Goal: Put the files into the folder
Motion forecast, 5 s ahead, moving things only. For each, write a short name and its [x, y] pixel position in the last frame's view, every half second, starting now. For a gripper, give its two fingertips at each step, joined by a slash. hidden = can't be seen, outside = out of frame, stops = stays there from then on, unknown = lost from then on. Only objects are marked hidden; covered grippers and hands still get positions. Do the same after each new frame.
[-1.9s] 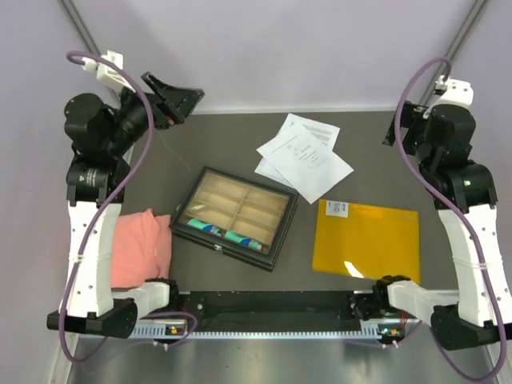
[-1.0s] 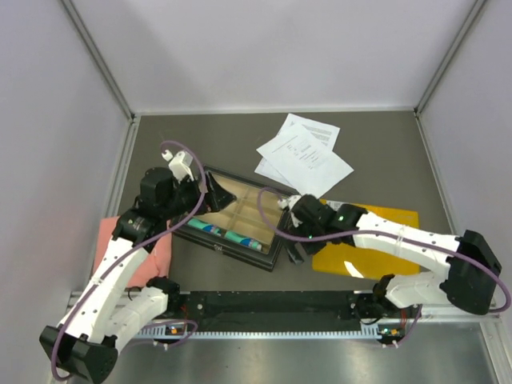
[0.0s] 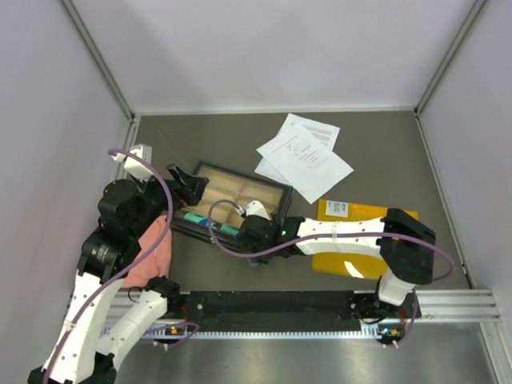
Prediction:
black display box with glass lid: [231, 210] [211, 189] [173, 159] [167, 154] stops
robot's left gripper: [182, 181]/[206, 177] [181, 183]/[206, 179] [175, 185]/[200, 181] [173, 188]/[199, 184] [220, 199]/[239, 194] [299, 227]/[311, 227] [319, 220]/[324, 219] [319, 216]/[325, 215] [318, 207]/[323, 205] [322, 208]/[327, 205] [313, 207]/[320, 204]
robot's right gripper: [254, 254]/[277, 238] [224, 232]/[248, 219] [188, 194]/[210, 181] [196, 185]/[219, 173] [308, 191]/[336, 191] [339, 197]/[367, 205] [342, 204]/[371, 210] [340, 207]/[368, 214] stops

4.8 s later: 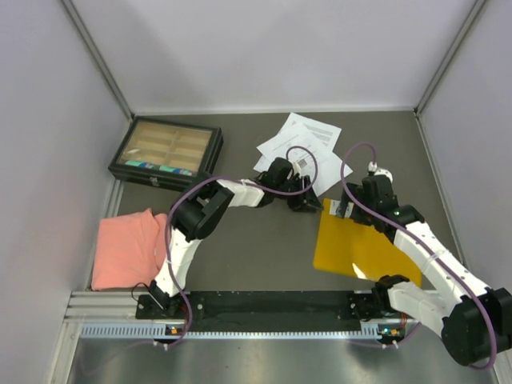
yellow folder: [370, 242] [370, 242] [370, 243] [371, 243] [372, 243] [372, 243] [377, 246] [382, 249] [369, 246] [319, 235] [290, 229]
white printed sheet: [305, 162] [305, 162] [305, 162] [305, 162] [305, 162] [305, 162] [305, 162] [305, 162] [305, 162] [301, 158] [289, 147]
robot's left gripper: [316, 209]/[322, 207] [318, 205]/[324, 202] [322, 206]/[328, 203] [326, 208]/[332, 205] [321, 210]/[328, 207] [322, 208]/[329, 204] [330, 208]/[335, 204] [340, 223]/[342, 221] [323, 224]/[323, 224] [276, 227]/[276, 227] [242, 223]/[242, 223]
robot's right gripper: [339, 210]/[366, 217] [339, 210]/[366, 217] [339, 210]/[366, 217] [338, 210]/[366, 217] [338, 212]/[364, 219] [337, 212]/[364, 219] [337, 212]/[364, 220] [338, 213]/[364, 222] [338, 216]/[365, 223] [316, 220]/[343, 227] [318, 243]/[339, 259]

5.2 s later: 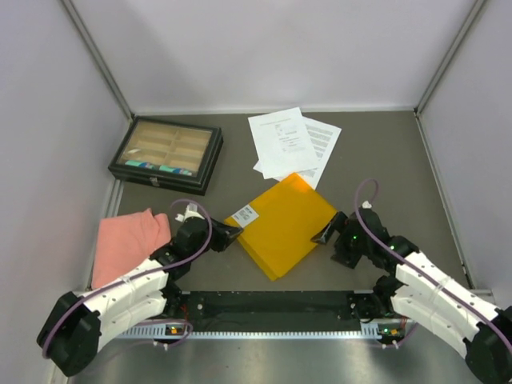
yellow folder: [284, 226] [286, 228] [288, 230] [295, 229] [312, 224] [324, 226] [317, 230] [310, 229] [293, 230] [274, 235] [267, 237]
robot's left gripper: [242, 229]/[242, 229] [244, 234]/[244, 234] [244, 236]/[244, 236] [246, 242]/[246, 242] [254, 239]/[270, 233] [243, 214]/[264, 213] [245, 232]/[264, 228] [243, 233]/[261, 228] [177, 218]/[198, 206] [199, 203]/[224, 196] [219, 206]/[241, 199]
robot's right gripper: [312, 239]/[331, 255] [309, 239]/[320, 254] [312, 243]/[316, 249] [318, 237]/[318, 237] [335, 217]/[335, 218] [337, 200]/[337, 200] [313, 205]/[314, 205] [274, 222]/[286, 218] [225, 237]/[243, 232] [214, 244]/[233, 239] [240, 239]/[259, 235]

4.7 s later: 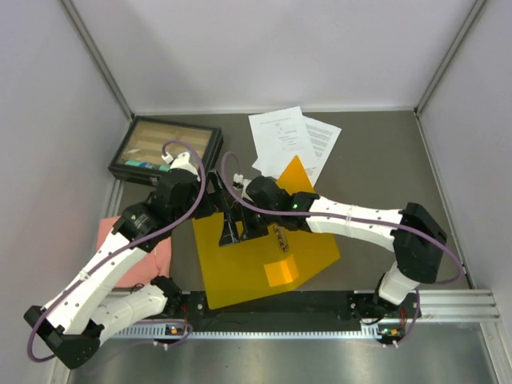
yellow folder: [265, 237] [270, 238] [276, 243] stops
robot's left gripper: [208, 204]/[233, 196] [239, 218]/[258, 212] [247, 237]/[264, 232] [243, 231]/[258, 224] [249, 218]/[264, 211] [241, 214]/[259, 208] [235, 241]/[252, 232] [257, 222]/[266, 218] [274, 222]/[279, 221] stops
robot's right gripper: [219, 244]/[239, 239] [268, 233]/[287, 232] [296, 233]/[316, 234] [296, 228]/[314, 231] [300, 230]/[318, 234] [297, 222]/[315, 225] [303, 221]/[321, 225] [300, 219]/[318, 223] [297, 220]/[314, 224] stops

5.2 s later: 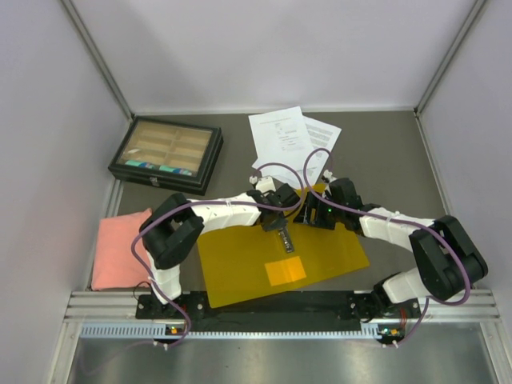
yellow folder: [280, 244] [280, 244] [280, 244] [280, 244] [279, 242] [279, 242] [279, 242] [279, 241] [277, 241] [271, 237] [270, 237]
robot's left gripper: [274, 225]/[278, 224] [272, 226]/[279, 224] [275, 228]/[278, 227] [277, 230]/[277, 230] [279, 230]/[279, 230] [280, 230]/[280, 230] [280, 230]/[280, 230] [280, 230]/[280, 230] [279, 230]/[279, 230] [272, 222]/[281, 222] [266, 241]/[266, 241]
robot's right gripper: [295, 221]/[310, 224] [295, 221]/[310, 224] [294, 221]/[309, 224] [293, 222]/[308, 225] [296, 252]/[301, 253] [289, 256]/[291, 256] [287, 253]/[288, 253] [287, 252]/[287, 253] [287, 253]/[287, 253] [280, 248]/[280, 248] [279, 247]/[279, 247]

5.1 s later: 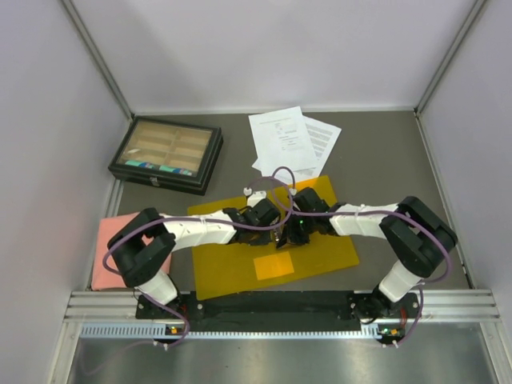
robot's left gripper: [266, 241]/[266, 241] [265, 242]/[265, 242] [265, 242]/[265, 242] [265, 242]/[265, 242] [264, 242]/[264, 242] [264, 243]/[264, 243] [258, 246]/[258, 246] [260, 230]/[262, 230] [251, 222]/[256, 222] [245, 230]/[255, 230] [251, 234]/[264, 234]
robot's right gripper: [279, 247]/[279, 247] [278, 247]/[279, 247] [280, 248]/[280, 248] [280, 246]/[280, 246] [281, 247]/[281, 247] [282, 242]/[282, 242] [274, 230]/[275, 230] [262, 222]/[276, 224] [250, 216]/[264, 218] [235, 202]/[250, 204] [238, 199]/[254, 200]

